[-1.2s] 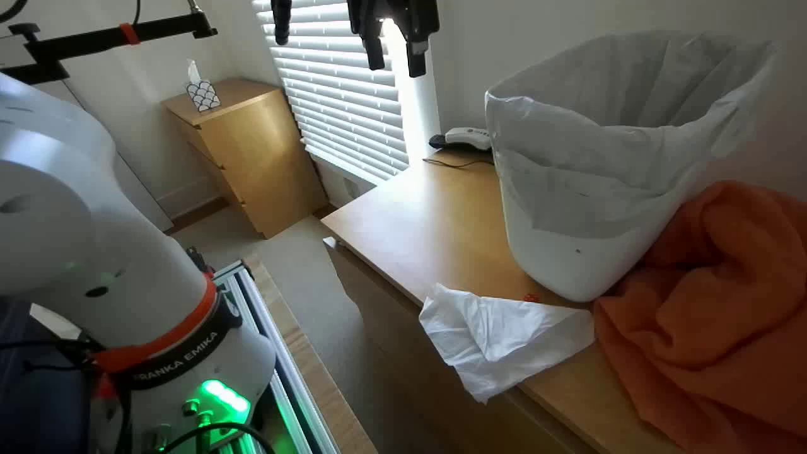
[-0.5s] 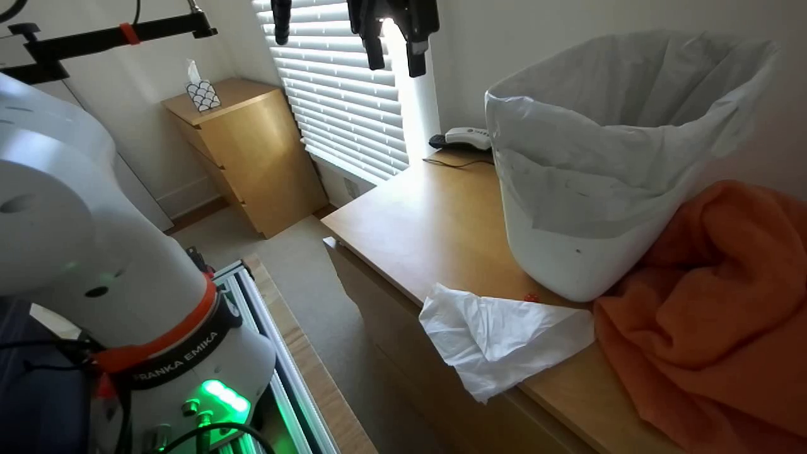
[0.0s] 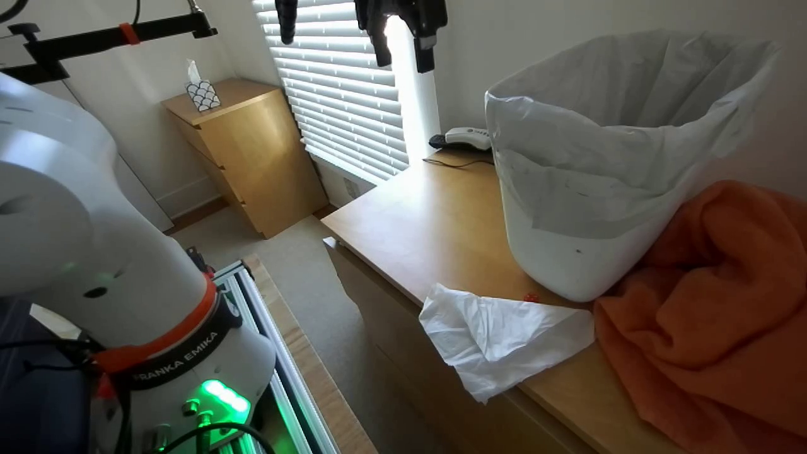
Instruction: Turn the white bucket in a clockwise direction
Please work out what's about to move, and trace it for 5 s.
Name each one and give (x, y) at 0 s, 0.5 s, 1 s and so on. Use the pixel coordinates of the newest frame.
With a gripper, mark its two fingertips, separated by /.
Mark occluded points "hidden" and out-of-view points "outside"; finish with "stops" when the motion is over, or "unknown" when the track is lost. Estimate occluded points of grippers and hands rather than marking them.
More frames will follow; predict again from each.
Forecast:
white bucket with plastic liner: (615, 154) (615, 154) (615, 154) (615, 154) (615, 154) (614, 154) (599, 150) (584, 146) (562, 143) (521, 138) (491, 135)
gripper: (427, 70)/(388, 65) (503, 20)/(454, 20) (529, 17)/(478, 16) (556, 45)/(504, 40) (564, 87)/(520, 78) (554, 104)/(537, 100) (547, 99)/(546, 98) (526, 90)/(524, 90) (507, 81)/(505, 81) (485, 74)/(484, 74) (475, 73)/(475, 72)

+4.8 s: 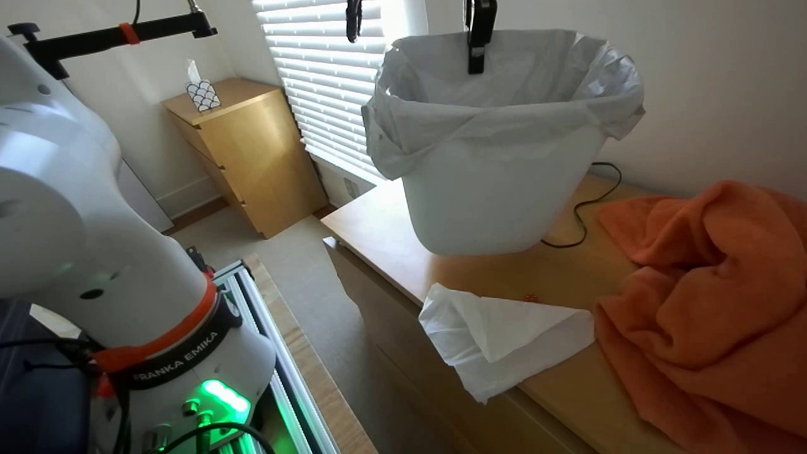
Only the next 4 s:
white bucket with plastic liner: (497, 135) (481, 136) (459, 148) stops
gripper: (477, 73)/(476, 72) (474, 73)/(474, 72) (468, 85)/(468, 85) (472, 84)/(473, 84) (486, 86)/(487, 86) (486, 84)/(494, 81) (479, 61)/(500, 51) (454, 34)/(461, 29) (452, 16)/(434, 24)

